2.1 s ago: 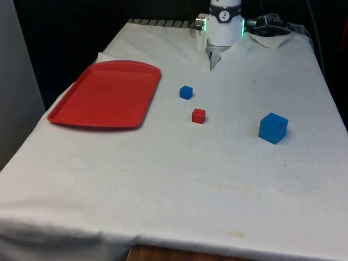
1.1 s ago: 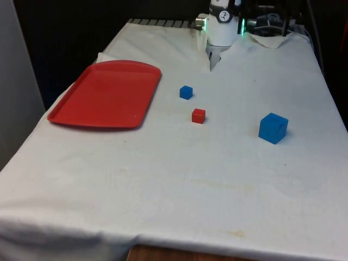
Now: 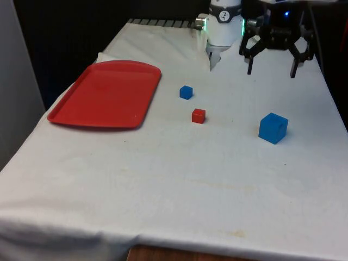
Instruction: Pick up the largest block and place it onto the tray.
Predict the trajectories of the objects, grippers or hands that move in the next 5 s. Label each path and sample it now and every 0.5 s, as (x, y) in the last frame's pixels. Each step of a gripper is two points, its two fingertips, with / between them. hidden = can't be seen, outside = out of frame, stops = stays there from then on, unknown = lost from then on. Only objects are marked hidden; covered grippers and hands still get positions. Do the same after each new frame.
large blue cube: (273, 128) (273, 128) (273, 128) (273, 128) (273, 128) (273, 128) (271, 126) (268, 122) (268, 105) (259, 90) (245, 77)
black two-finger gripper: (249, 74)/(293, 77) (247, 90)/(289, 94) (246, 102)/(287, 109) (249, 110)/(289, 118) (253, 117)/(293, 127) (256, 122)/(291, 132) (256, 123)/(285, 132) (255, 120)/(279, 128) (255, 104)/(279, 112) (245, 89)/(269, 96) (232, 76)/(255, 84)

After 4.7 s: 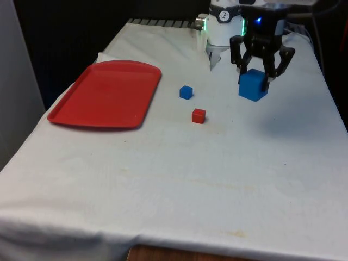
large blue cube: (253, 85) (240, 72) (219, 66) (198, 63) (177, 61) (157, 59) (136, 59) (126, 58) (121, 71) (117, 77) (114, 84)
black two-finger gripper: (240, 84)/(264, 91) (226, 71)/(249, 79) (206, 64)/(227, 72) (186, 61)/(206, 69) (166, 59)/(185, 67) (147, 57)/(164, 66) (128, 57)/(142, 66) (118, 56)/(132, 65) (113, 68)/(126, 77) (109, 74)/(122, 83) (106, 80)/(118, 89)

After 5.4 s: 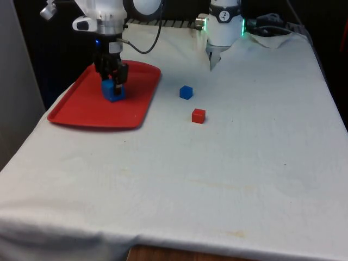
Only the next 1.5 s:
black two-finger gripper: (105, 86)/(117, 96) (101, 83)/(119, 94) (98, 78)/(117, 88) (94, 70)/(113, 80)

